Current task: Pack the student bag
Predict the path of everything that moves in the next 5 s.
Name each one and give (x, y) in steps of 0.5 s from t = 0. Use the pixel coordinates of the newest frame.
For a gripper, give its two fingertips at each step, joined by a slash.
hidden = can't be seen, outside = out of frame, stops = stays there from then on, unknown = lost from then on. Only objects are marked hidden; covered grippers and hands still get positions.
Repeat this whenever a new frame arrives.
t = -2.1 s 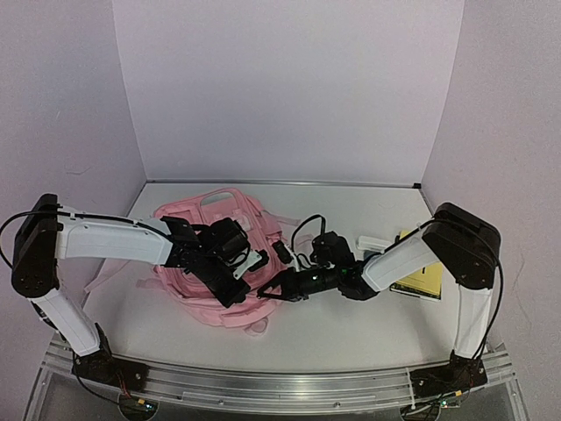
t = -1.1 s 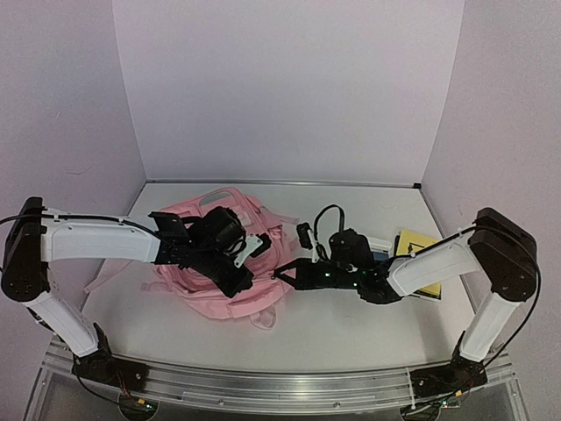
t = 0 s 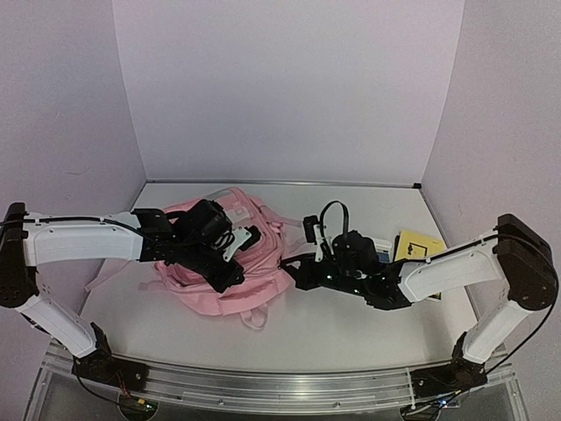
left gripper: (240, 282)/(244, 279) (235, 285)/(239, 282) (235, 284)/(239, 281) (236, 280)/(239, 276) (229, 277)/(233, 272) (222, 275)/(226, 271) (242, 270)/(246, 266) (258, 273)/(261, 269) (264, 272)/(268, 268) (260, 272)/(264, 268) (255, 274)/(258, 270)
right gripper: (280, 262)/(280, 266) (268, 272)/(269, 275) (259, 276)/(260, 279) (265, 269)/(266, 272) (279, 256)/(279, 259) (283, 252)/(284, 256) (281, 261)/(282, 264) (280, 264)/(281, 267) (282, 262)/(283, 266) (284, 254)/(285, 258) (284, 245)/(285, 249)

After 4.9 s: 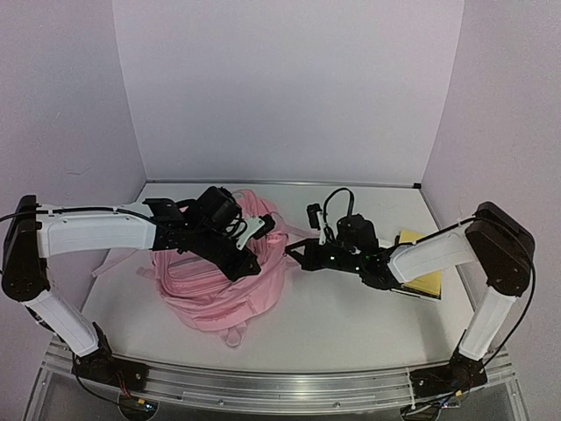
pink backpack: (221, 260) (218, 260) (216, 261) (216, 262) (216, 264) (216, 266) stops
left gripper: (257, 274)/(260, 269) (249, 274)/(253, 270) (245, 275)/(248, 271) (228, 272)/(233, 267) (192, 267)/(200, 260) (156, 262)/(167, 253) (155, 261)/(162, 257) (158, 263)/(162, 261) stops
right gripper: (285, 247)/(286, 251) (283, 239)/(284, 242) (282, 233)/(284, 237) (279, 235)/(281, 239) (272, 242)/(275, 246) (265, 249)/(269, 253) (265, 251)/(268, 255) (263, 254)/(266, 257) (260, 257)/(263, 260) (264, 263)/(265, 267) (261, 280)/(263, 283)

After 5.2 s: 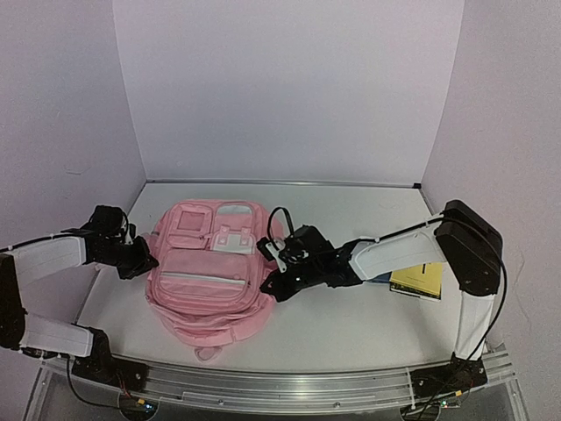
pink backpack: (213, 271) (211, 273) (209, 275) (209, 275) (209, 275) (209, 275) (213, 271) (223, 259) (235, 251) stops
left gripper: (156, 267)/(159, 263) (154, 266)/(157, 263) (153, 266)/(155, 262) (152, 266)/(155, 262) (152, 266)/(154, 262) (152, 266)/(154, 262) (155, 265)/(158, 261) (168, 258)/(172, 254) (201, 247)/(206, 241) (245, 275)/(250, 270) (244, 275)/(249, 269)
right gripper: (259, 288)/(262, 291) (240, 307)/(243, 311) (221, 325)/(224, 331) (227, 319)/(230, 324) (231, 315)/(234, 320) (230, 317)/(232, 321) (240, 303)/(243, 308) (268, 269)/(271, 273) (293, 247)/(295, 252) stops

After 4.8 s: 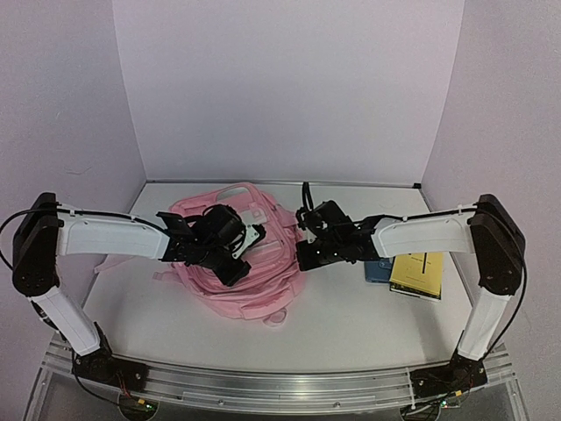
pink backpack: (236, 251) (236, 251) (249, 257) (250, 258) (257, 256) (244, 251) (233, 251) (226, 254) (225, 256) (227, 255) (230, 254)
left gripper: (244, 275)/(249, 268) (244, 274)/(249, 268) (245, 262)/(251, 256) (240, 261)/(245, 256) (243, 253)/(247, 248) (238, 245)/(243, 240) (224, 243)/(228, 239) (217, 251)/(222, 246) (216, 252)/(220, 247) (222, 251)/(226, 247) (229, 251)/(232, 247)
right gripper: (296, 246)/(298, 250) (296, 252)/(298, 255) (308, 248)/(310, 252) (302, 257)/(304, 261) (309, 253)/(311, 256) (305, 232)/(307, 236) (305, 235)/(309, 243) (289, 252)/(292, 258) (275, 255)/(278, 260) (271, 260)/(274, 264) (268, 265)/(270, 269)

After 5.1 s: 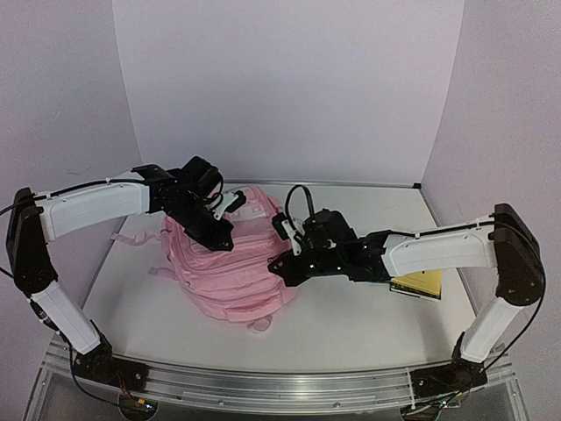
pink backpack: (231, 254) (236, 249) (242, 246) (243, 245) (228, 243) (219, 242) (212, 241) stops
left gripper: (230, 251)/(233, 246) (247, 243)/(250, 239) (254, 233)/(257, 229) (251, 227)/(255, 224) (217, 215)/(220, 212) (206, 218)/(209, 214) (203, 225)/(206, 222) stops
right gripper: (267, 266)/(270, 269) (240, 274)/(243, 277) (217, 276)/(219, 280) (203, 274)/(205, 278) (224, 258)/(232, 268) (285, 251)/(299, 262) (359, 247)/(380, 258) (389, 250)/(409, 258) (388, 251)/(405, 258) (385, 253)/(401, 261) (399, 252)/(414, 261)

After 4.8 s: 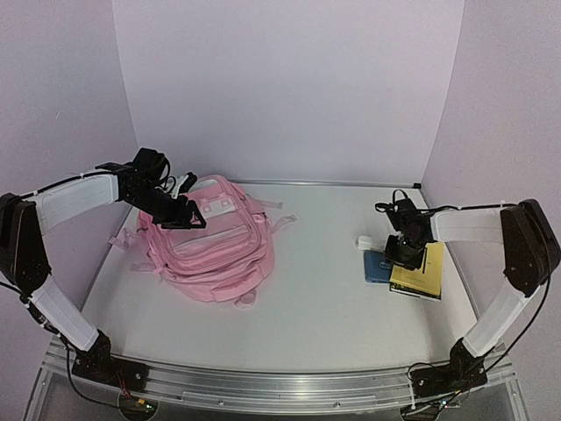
yellow book: (417, 262) (417, 262) (417, 262) (412, 262) (406, 262) (401, 262) (383, 261) (363, 261) (344, 260) (340, 258) (341, 253)
blue wallet: (378, 267) (378, 267) (378, 267) (373, 267) (367, 267) (362, 267) (345, 265) (327, 262) (309, 259) (305, 257) (304, 256)
small white case: (374, 244) (374, 244) (374, 244) (370, 243) (366, 243) (361, 242) (348, 239) (335, 236) (321, 233) (318, 232) (312, 231)
left gripper: (203, 228)/(206, 224) (203, 228)/(206, 224) (203, 227)/(206, 223) (236, 238)/(242, 232) (270, 249)/(279, 242) (303, 261)/(315, 251) (309, 269)/(321, 259) (314, 277)/(325, 267) (318, 285)/(328, 275) (318, 283)/(325, 276) (317, 273)/(323, 267)
right gripper: (385, 256)/(399, 265) (415, 247)/(431, 257) (425, 246)/(437, 255) (420, 247)/(433, 258) (414, 249)/(429, 260) (409, 251)/(425, 262) (391, 252)/(408, 263) (373, 254)/(389, 263) (355, 255)/(370, 264) (351, 255)/(367, 264) (352, 259)/(368, 269)

